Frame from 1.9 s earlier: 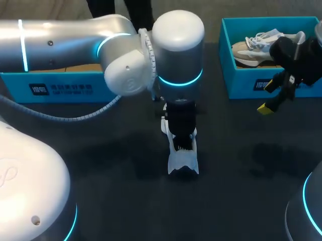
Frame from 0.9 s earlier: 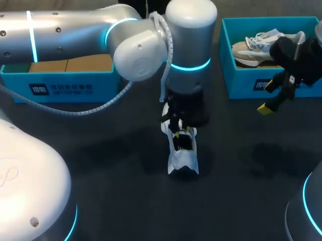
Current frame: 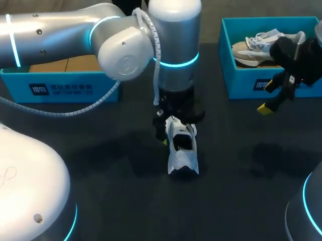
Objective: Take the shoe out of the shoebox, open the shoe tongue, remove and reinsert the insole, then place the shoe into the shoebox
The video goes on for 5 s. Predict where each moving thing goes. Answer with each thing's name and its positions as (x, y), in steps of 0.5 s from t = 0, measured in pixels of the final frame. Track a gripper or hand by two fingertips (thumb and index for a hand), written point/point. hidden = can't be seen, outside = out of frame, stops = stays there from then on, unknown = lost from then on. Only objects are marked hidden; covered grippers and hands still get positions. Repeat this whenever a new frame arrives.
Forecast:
white sneaker with black logo: (180, 136) (180, 136) (180, 136) (180, 136) (179, 134) (176, 127) (172, 119) (168, 110) (162, 94) (151, 82) (137, 74)
robot's left gripper: (182, 124)/(165, 141) (179, 132)/(169, 155) (180, 146)/(176, 173) (180, 152)/(180, 178) (183, 158)/(184, 174) (185, 169)/(185, 174) (183, 164)/(184, 168) (178, 147)/(179, 150) (169, 128)/(169, 131) (168, 122)/(168, 125) (152, 112)/(151, 115)

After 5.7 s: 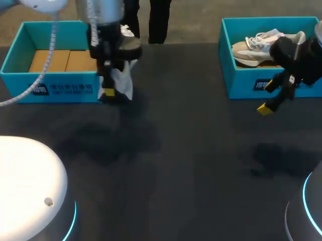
white sneaker with black logo: (117, 62) (84, 58) (51, 54) (42, 46) (34, 38) (25, 30) (26, 27) (28, 24) (31, 22) (40, 26) (48, 36)
robot's left gripper: (111, 92)/(110, 94) (77, 84)/(77, 87) (46, 80)/(45, 82) (26, 76)/(25, 78) (19, 61)/(17, 63) (20, 50)/(19, 52) (19, 46)/(18, 48) (11, 46)/(9, 48) outside outside outside

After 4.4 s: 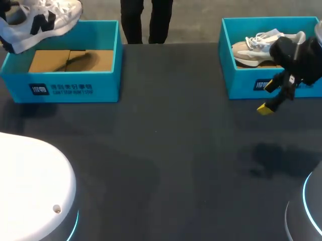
white sneaker with black logo: (39, 24) (47, 35) (50, 41) (53, 46) (57, 52) (61, 58) (64, 63) (66, 67) (67, 69) stops
robot's left gripper: outside outside (3, 37)/outside (11, 41)/(7, 40) (17, 50)/(14, 49) (22, 59)/(18, 58) (23, 65)/(19, 64) (25, 72)/(22, 71) (28, 75)/(24, 74) (28, 77)/(25, 76) (37, 75)/(20, 71)

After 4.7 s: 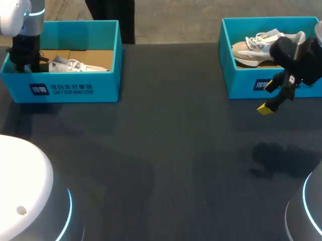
bystander's hand: outside outside (82, 12)/(88, 19) outside (42, 6)/(36, 8) outside outside outside outside outside outside
robot's left gripper: (32, 78)/(23, 76) (36, 70)/(20, 66) (26, 56)/(15, 55) (15, 53)/(5, 53) (16, 58)/outside (27, 66)/outside (37, 78)/(10, 91) stops
robot's right gripper: (261, 112)/(267, 93) (261, 112)/(267, 93) (261, 112)/(267, 93) (261, 112)/(267, 93) (266, 107)/(273, 88) (284, 67)/(296, 51) (290, 49)/(308, 37) (292, 50)/(309, 38) (295, 47)/(315, 36) (296, 31)/(319, 26) (295, 22)/(318, 19)

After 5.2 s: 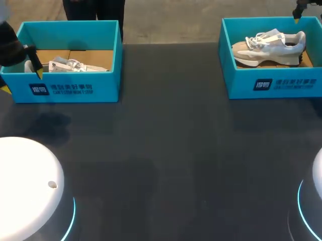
beige and white sneaker: (270, 49) (270, 49) (270, 49) (270, 49) (270, 49) (270, 49) (268, 49) (270, 46) (277, 35) (281, 20) (283, 17)
robot's right gripper: (297, 22)/(321, 18) (295, 30)/(318, 26) (296, 36)/(315, 34) (294, 40)/(312, 40) (292, 46)/(310, 46) (291, 49)/(308, 49) (296, 49)/(305, 49) (299, 51)/(303, 51) (311, 38)/(314, 39) (317, 24)/(321, 24) (317, 19)/(321, 19)

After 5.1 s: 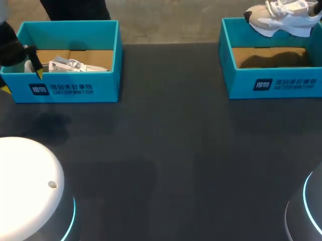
beige and white sneaker: (283, 18) (285, 14) (287, 7) (278, 9) (266, 17) (249, 32) (235, 49) (221, 70) (208, 90) (203, 113) (196, 131)
bystander's hand: outside outside outside outside outside outside outside outside (119, 5)/(113, 7) (90, 6)/(87, 11) (106, 4)/(105, 11)
robot's right gripper: (317, 19)/(320, 20) outside outside (320, 7)/outside (310, 16)/(314, 16) (294, 32)/(299, 32) (284, 51)/(288, 51) (273, 71)/(277, 71) (259, 90)/(264, 90) (255, 112)/(259, 112) (242, 128)/(246, 129)

